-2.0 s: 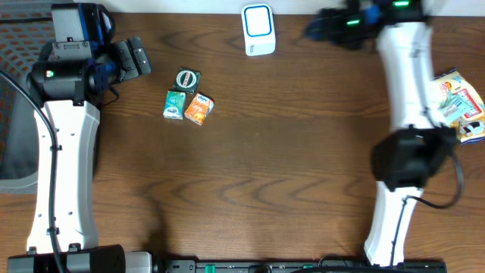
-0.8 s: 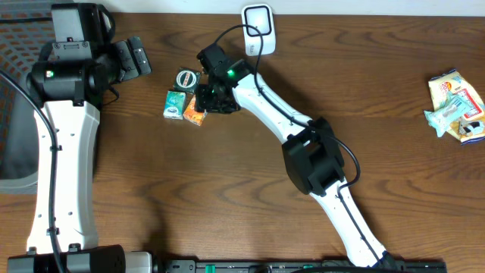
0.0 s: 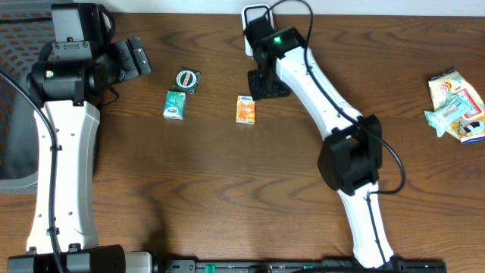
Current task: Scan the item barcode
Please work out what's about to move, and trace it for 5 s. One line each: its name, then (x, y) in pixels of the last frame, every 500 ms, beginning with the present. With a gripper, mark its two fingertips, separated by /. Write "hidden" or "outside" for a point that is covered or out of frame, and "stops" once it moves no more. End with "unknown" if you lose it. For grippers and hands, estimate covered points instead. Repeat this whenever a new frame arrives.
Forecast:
orange tissue pack: (246, 110) hidden hidden (249, 112) (254, 114) (261, 118) (268, 121) (271, 123) (271, 124) (276, 124) (279, 124)
robot's right gripper: (256, 96)/(273, 94) (224, 105)/(242, 98) (234, 117)/(245, 112) (247, 114)/(247, 114) (250, 104)/(250, 104) (256, 125)/(256, 125) (285, 115)/(311, 118) (269, 106)/(290, 105) (264, 126)/(277, 125) (273, 127)/(285, 127) (281, 118)/(292, 120)

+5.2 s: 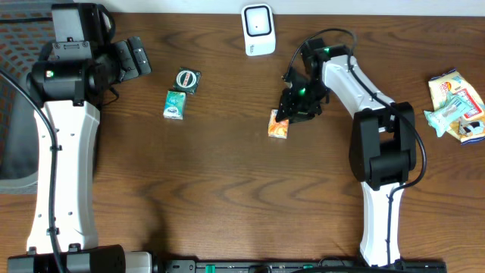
orange tissue pack: (279, 124) (277, 124) (281, 110) (288, 110) (292, 103) (295, 102) (292, 94) (286, 72) (281, 46) (273, 28) (263, 22)
robot's right gripper: (277, 120)/(287, 121) (279, 123)/(279, 123) (278, 109)/(278, 109) (292, 111)/(292, 111) (293, 101)/(293, 101) (299, 99)/(299, 99) (296, 92)/(296, 92) (281, 89)/(281, 89) (288, 65)/(288, 65) (282, 17)/(282, 17) (265, 19)/(265, 19)

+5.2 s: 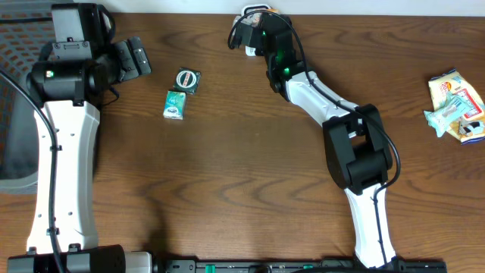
robot's right gripper: (264, 17)/(264, 17) (262, 19)/(262, 19) (266, 10)/(266, 10) (271, 13)/(271, 13) outside (364, 6)/(364, 6) (469, 63)/(469, 63) (455, 70)/outside (373, 47)/(402, 55) (266, 38)/(294, 36) (211, 65)/(244, 56)

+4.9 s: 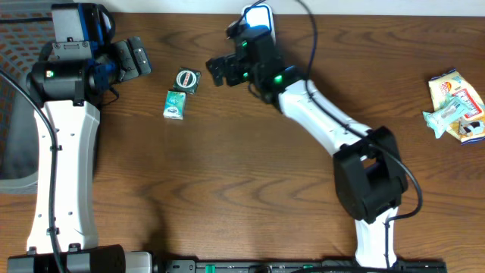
teal tissue pack: (174, 105) (174, 105) (174, 105) (174, 105) (174, 105) (174, 105) (186, 97) (199, 88) (212, 79) (240, 90) (270, 101)
robot's left gripper: (97, 65)/(140, 55) (97, 65)/(140, 55) (96, 56)/(139, 46) (133, 58)/(172, 55) (174, 91)/(201, 95) (172, 95)/(194, 100) (176, 102)/(190, 105) (183, 105)/(184, 105) (212, 73)/(214, 73) (270, 93)/(281, 94) (255, 87)/(284, 90)
robot's right gripper: (208, 65)/(239, 56) (280, 57)/(315, 57) (347, 70)/(382, 80) stops

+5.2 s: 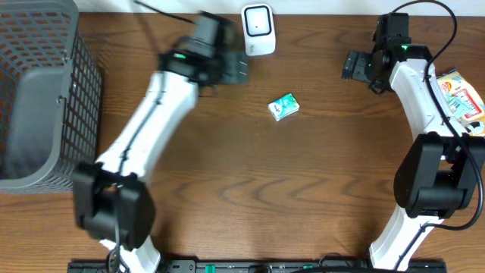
robot's left gripper: (209, 66)/(240, 66) (156, 68)/(192, 73) (151, 66)/(187, 74) stops
robot's right gripper: (348, 70)/(382, 80) (336, 75)/(368, 87) (290, 91)/(307, 104) (281, 107)/(292, 119) (287, 111)/(290, 113) (299, 104)/(320, 109) (276, 113)/(306, 114) (280, 113)/(310, 113) (291, 109)/(307, 111) (291, 117)/(292, 117) (298, 105)/(298, 105)

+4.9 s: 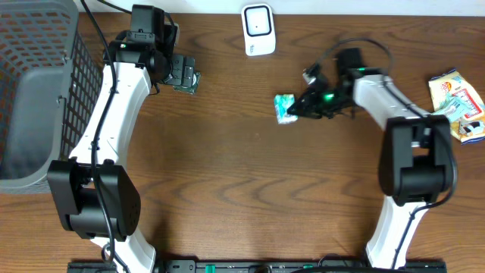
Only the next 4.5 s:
teal tissue pack: (286, 108) (302, 106) (302, 118) (313, 130) (307, 125) (302, 121) (307, 122) (320, 126) (317, 125) (313, 102)
robot's right gripper: (291, 110)/(291, 110) (306, 111)/(306, 111) (307, 121)/(307, 121) (312, 131)/(323, 131) (312, 131)/(320, 131) (303, 127)/(303, 127) (319, 123)/(330, 126) (316, 123)/(327, 126) (318, 124)/(324, 125) (311, 108)/(311, 108)

